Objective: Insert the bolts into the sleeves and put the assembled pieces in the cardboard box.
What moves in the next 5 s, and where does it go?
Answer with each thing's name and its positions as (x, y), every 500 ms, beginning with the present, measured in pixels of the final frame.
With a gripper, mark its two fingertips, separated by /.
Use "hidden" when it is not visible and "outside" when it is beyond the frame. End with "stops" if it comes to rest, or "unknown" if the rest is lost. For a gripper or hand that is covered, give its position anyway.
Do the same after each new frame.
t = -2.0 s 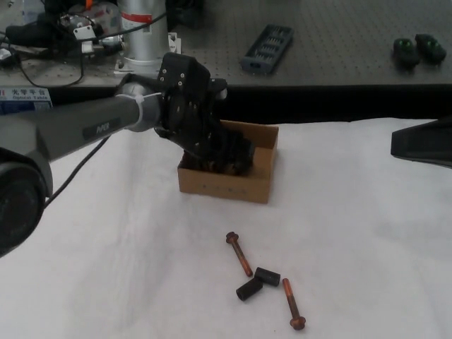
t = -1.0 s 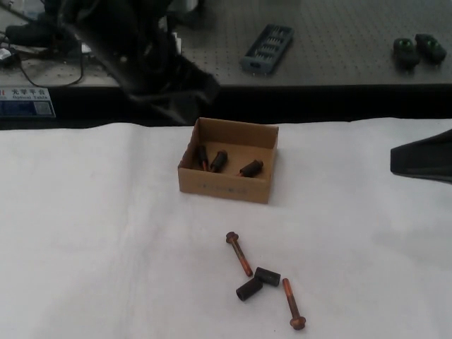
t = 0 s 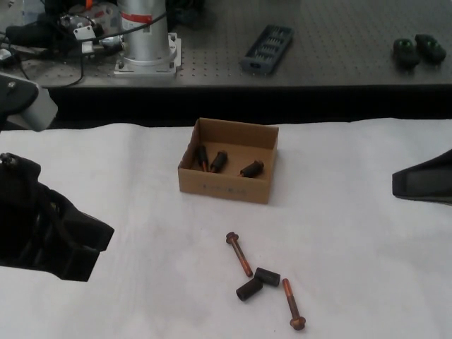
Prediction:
copper bolt: (293, 305) (293, 305) (293, 305) (293, 305) (293, 305) (303, 309) (312, 313) (311, 315) (288, 317) (264, 319) (270, 323)
left gripper: (113, 230)/(107, 246) (114, 230)/(107, 246) (114, 230)/(107, 246) (115, 230)/(109, 246) (115, 230)/(109, 246) (115, 230)/(109, 246) (115, 230)/(109, 246) (116, 227)/(110, 242) (118, 218)/(112, 233) (120, 210)/(114, 223) (120, 210)/(114, 223)
right gripper: (395, 177)/(394, 194) (322, 251)/(317, 267) (302, 278)/(292, 295) (305, 282)/(289, 296) (306, 293)/(283, 306) (311, 302)/(296, 313) (317, 311)/(308, 320) (314, 312)/(308, 319) (292, 314)/(284, 317) (271, 317)/(260, 314) (279, 323)/(253, 319)

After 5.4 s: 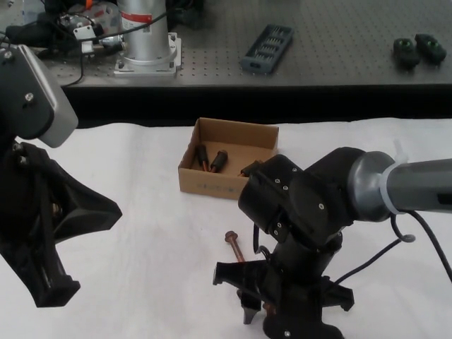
copper bolt: (274, 326) (276, 325) (280, 326) (280, 326) (280, 326) (280, 326) (283, 326) (287, 325) (285, 322) (299, 310) (390, 276)
left gripper: (120, 210)/(114, 223) (117, 220)/(111, 234) (114, 229)/(108, 243) (104, 259)/(96, 273) (102, 263)/(95, 278) (102, 263)/(95, 278) (105, 255)/(98, 270) (109, 244)/(102, 259) (108, 244)/(101, 259) (116, 245)/(109, 260) (176, 261)/(173, 277)
right gripper: (286, 327)/(247, 323) (280, 312)/(250, 314) (270, 288)/(254, 306) (302, 315)/(266, 311) (302, 322)/(267, 311) (292, 320)/(260, 312) (292, 327)/(269, 322) (293, 331)/(281, 331) (290, 328)/(279, 328) (303, 316)/(293, 318) (388, 271)/(382, 283)

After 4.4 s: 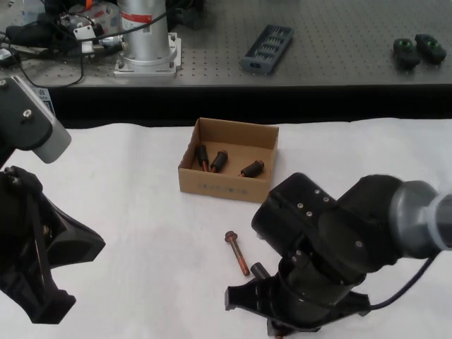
copper bolt: (281, 317) (372, 283) (427, 263) hidden hidden hidden hidden hidden hidden hidden (310, 102)
black sleeve: hidden hidden (249, 289) (249, 289) hidden hidden hidden hidden hidden hidden (227, 214)
left gripper: (104, 242)/(97, 257) (164, 258)/(160, 274) (215, 269)/(218, 289) (238, 273)/(249, 296) (242, 274)/(256, 296) (242, 279)/(257, 299) (242, 279)/(257, 299) (242, 284)/(252, 297) (239, 281)/(248, 294) (236, 256)/(242, 269) (233, 224)/(236, 238)
right gripper: (286, 326)/(275, 326) (371, 280)/(364, 290) (422, 253)/(417, 268) outside outside outside outside outside outside outside (307, 99)/(300, 93)

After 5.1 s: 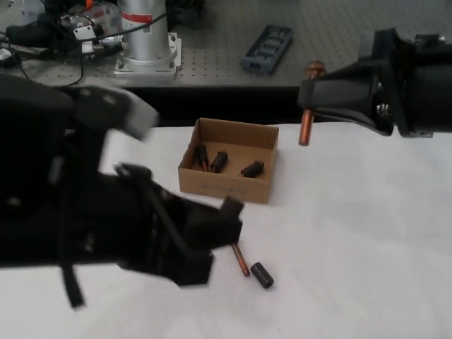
copper bolt: (310, 102) (287, 91) (274, 94) (273, 95) (274, 92) (275, 92) (276, 92) (277, 94) (274, 100) (244, 105) (209, 91)
black sleeve: (227, 214) (256, 186) (257, 176) (258, 157) (259, 154) (259, 146) (259, 138) (260, 131) (262, 125) (243, 102) (212, 76)
left gripper: (232, 218)/(235, 232) (261, 195)/(266, 206) (263, 184)/(268, 194) (263, 167)/(269, 176) (265, 162)/(271, 172) (265, 154)/(271, 164) (264, 146)/(272, 155) (265, 140)/(273, 149) (266, 135)/(274, 144) (248, 112)/(254, 122) (220, 87)/(222, 96)
right gripper: (307, 99)/(300, 93) (282, 87)/(277, 81) (269, 89)/(264, 83) (268, 89)/(263, 83) (269, 85)/(263, 79) (271, 89)/(266, 83) (274, 92)/(268, 87) (276, 96)/(271, 91) (277, 107)/(271, 101) (273, 134)/(267, 131) (287, 184)/(283, 190)

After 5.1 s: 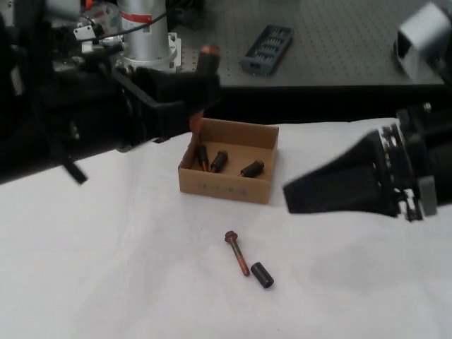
copper bolt: (202, 88) (215, 117) (232, 136) (238, 148) (243, 161) (243, 161) (243, 161) (243, 161) (243, 161) hidden hidden
black sleeve: (206, 71) (220, 107) (237, 130) (241, 143) (244, 156) (244, 156) (244, 156) (244, 156) (244, 156) hidden hidden
left gripper: (214, 82)/(216, 91) (224, 109)/(224, 119) (238, 129)/(239, 137) (236, 116)/(229, 132) (233, 103)/(219, 126) (174, 62)/(153, 93) (90, 209)/(78, 234) (15, 214)/(13, 236) (5, 210)/(2, 236) (9, 202)/(7, 227) (13, 190)/(12, 213)
right gripper: (290, 194)/(287, 202) (371, 196)/(374, 210) (375, 194)/(378, 209) (375, 194)/(378, 209) (375, 194)/(378, 209) (384, 189)/(387, 204) (331, 184)/(329, 200) (298, 228)/(288, 243) (278, 256)/(264, 272) (273, 264)/(257, 280) (271, 268)/(255, 283)

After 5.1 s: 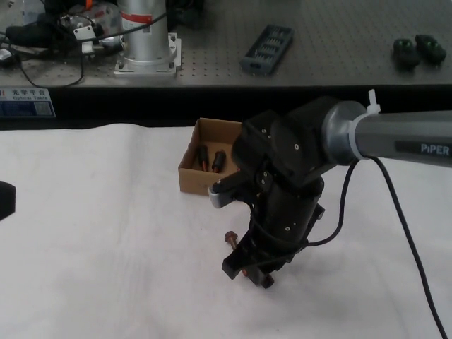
copper bolt: (237, 253) (237, 253) (237, 253) (237, 253) (237, 253) (237, 253) (237, 253) (237, 253) (237, 253) (236, 253) (234, 237)
black sleeve: (262, 275) (262, 275) hidden hidden (379, 288) (390, 286) (401, 284) (400, 277) stops
left gripper: (14, 187)/(13, 210) (12, 186)/(11, 210) (20, 187)/(19, 211) (67, 192)/(66, 215) (168, 200)/(169, 222) (212, 215)/(200, 230) (239, 229)/(215, 235) (248, 246)/(224, 253) (248, 251)/(225, 258) (241, 253)/(231, 255) (238, 236)/(230, 237)
right gripper: (270, 269)/(255, 284) (270, 272)/(257, 286) (275, 272)/(264, 284) (306, 276)/(295, 288) (373, 288)/(362, 304) (398, 290)/(386, 306) (409, 288)/(397, 306) (408, 281)/(395, 299) stops

